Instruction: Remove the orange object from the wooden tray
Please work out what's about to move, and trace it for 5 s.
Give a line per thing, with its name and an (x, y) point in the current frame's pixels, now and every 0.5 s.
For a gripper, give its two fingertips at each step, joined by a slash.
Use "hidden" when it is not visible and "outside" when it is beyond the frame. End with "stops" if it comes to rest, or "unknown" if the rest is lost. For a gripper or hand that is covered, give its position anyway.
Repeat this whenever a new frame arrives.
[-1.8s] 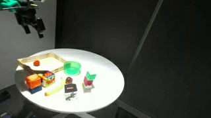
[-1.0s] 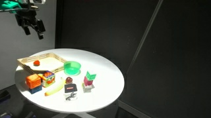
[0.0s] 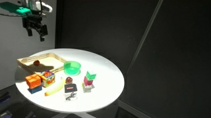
gripper: (42, 41)/(31, 37) (44, 44)/(34, 39) (44, 49)/(34, 45) (42, 54)/(32, 51) (42, 58)/(32, 55) (42, 59)/(31, 56) (43, 57)/(33, 54) (44, 56)/(34, 53) (43, 57)/(33, 54) (42, 59)/(33, 56) (42, 60)/(32, 57)

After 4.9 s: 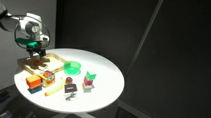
orange-red toy strawberry: (37, 63) (37, 63) (37, 63) (37, 63) (37, 63) (36, 63) (35, 60) (37, 58) (41, 57) (46, 59) (50, 61)
gripper: (41, 60)/(32, 57) (42, 61)/(33, 58) (43, 62)/(34, 60) (43, 63)/(34, 61) (42, 65)/(36, 63) (40, 65)/(35, 63) (38, 62)/(33, 61) (40, 59)/(36, 58) (45, 59)/(41, 57) (49, 61)/(45, 59) (54, 62)/(51, 60)

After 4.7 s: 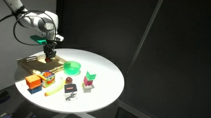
orange-red toy strawberry: (48, 60) (52, 62) (57, 64) (59, 66) (58, 68) (57, 70) (57, 72) (55, 75) stops
gripper: (51, 61)/(48, 59) (56, 63)/(54, 61) (61, 65)/(58, 63) (62, 68)/(60, 65) (60, 70)/(58, 67) (60, 72)/(57, 69) (61, 74)/(58, 70) (62, 74)/(57, 68) (59, 71)/(53, 66) (55, 66)/(49, 61) (49, 60)/(42, 55)

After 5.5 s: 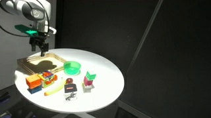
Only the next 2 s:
gripper: (42, 56)/(34, 52) (36, 53)/(26, 49) (33, 49)/(23, 46) (29, 46)/(19, 42) (26, 46)/(17, 40)

